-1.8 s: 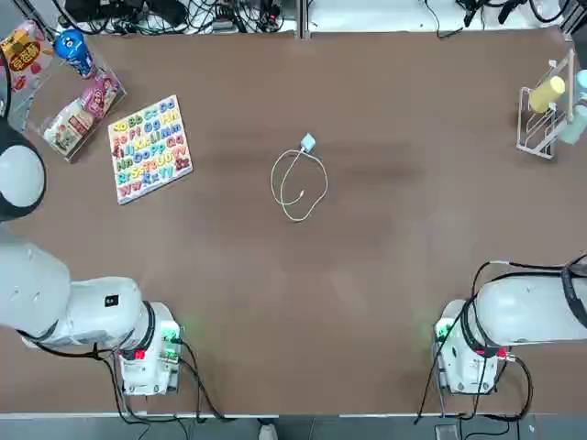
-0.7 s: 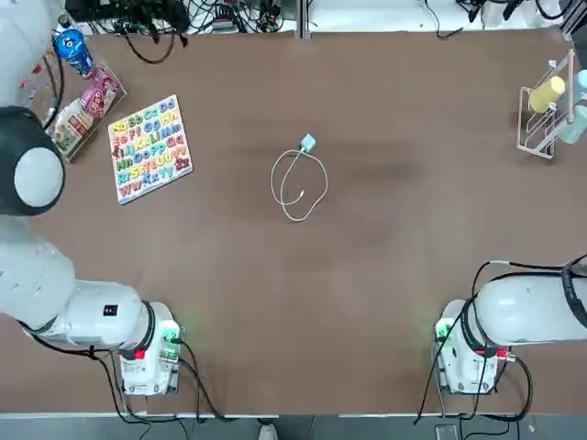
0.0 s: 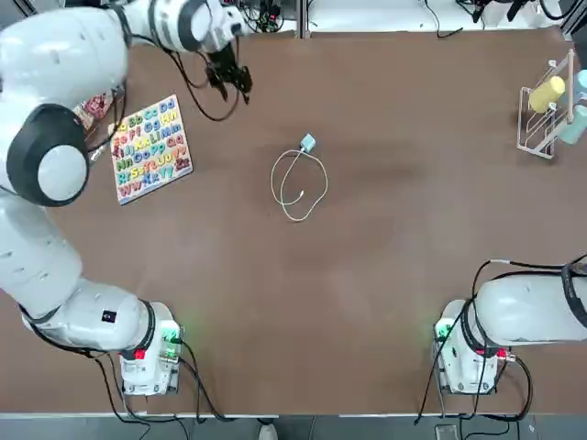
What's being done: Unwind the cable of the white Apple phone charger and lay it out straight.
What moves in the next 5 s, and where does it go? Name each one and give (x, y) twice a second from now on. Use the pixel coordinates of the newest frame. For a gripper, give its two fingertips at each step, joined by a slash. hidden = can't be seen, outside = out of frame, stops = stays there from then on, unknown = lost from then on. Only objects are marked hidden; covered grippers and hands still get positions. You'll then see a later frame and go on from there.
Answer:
white phone charger with cable: (300, 178) (300, 178) (300, 178) (300, 178) (300, 178) (300, 178) (299, 177) (292, 172) (286, 166) (290, 175) (299, 194)
left gripper: (225, 100)/(248, 103) (246, 129)/(267, 134) (260, 150)/(279, 156) (265, 158)/(282, 164) (268, 165)/(282, 170) (272, 168)/(279, 171) (273, 167)/(276, 169) (262, 155)/(266, 157) (251, 143)/(255, 144) (259, 164)/(263, 165) (277, 206)/(281, 207)
right gripper: (475, 23)/(509, 21) (475, 24)/(509, 22) (474, 24)/(509, 22) (474, 24)/(509, 22) (474, 24)/(508, 23) (474, 25)/(508, 23) (474, 25)/(508, 25) (456, 30)/(490, 36) (417, 37)/(446, 54) (377, 57)/(399, 79) (351, 84)/(371, 100)

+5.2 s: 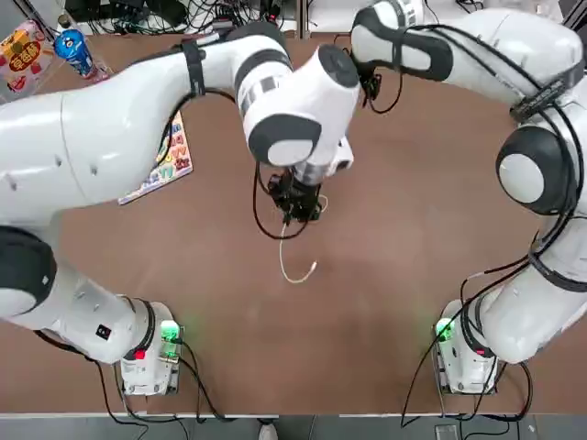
white phone charger with cable: (303, 202) (305, 228) (305, 247) (305, 248) (305, 248) (305, 248) (305, 245) (305, 245) (305, 241) (306, 233) (308, 215)
left gripper: (284, 224)/(288, 225) (292, 276)/(296, 278) (293, 312)/(297, 314) (293, 314)/(297, 316) (293, 316)/(297, 318) (293, 314)/(297, 316) (292, 311)/(296, 312) (292, 310)/(296, 312) (292, 309)/(296, 311) (292, 305)/(296, 307) (292, 288)/(297, 290)
right gripper: (343, 94)/(363, 107) (317, 119)/(338, 132) (305, 127)/(328, 140) (298, 132)/(320, 145) (296, 137)/(315, 148) (298, 138)/(315, 148) (301, 138)/(313, 146) (302, 138)/(313, 146) (303, 131)/(314, 138) (306, 115)/(317, 122) (311, 93)/(322, 98)

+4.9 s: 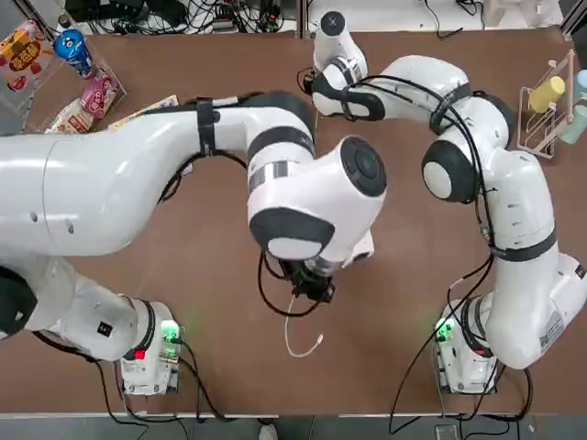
white phone charger with cable: (308, 218) (308, 202) (309, 202) (309, 202) (309, 201) (313, 211) stops
left gripper: (293, 294)/(297, 296) (290, 265)/(294, 267) (289, 264)/(293, 266) (288, 264)/(292, 265) (286, 262)/(292, 264) (284, 259)/(296, 266) (275, 228)/(307, 240) (252, 155)/(289, 157) (222, 104)/(256, 99) (190, 66)/(222, 58) (154, 54)/(187, 49)
right gripper: (311, 93)/(322, 99) (311, 91)/(322, 95) (316, 91)/(326, 95) (320, 91)/(331, 94) (321, 90)/(336, 93) (334, 74)/(353, 85) (362, 55)/(386, 67) (403, 30)/(427, 26) (444, 33)/(471, 26) (479, 37)/(510, 32) (487, 20)/(522, 14)

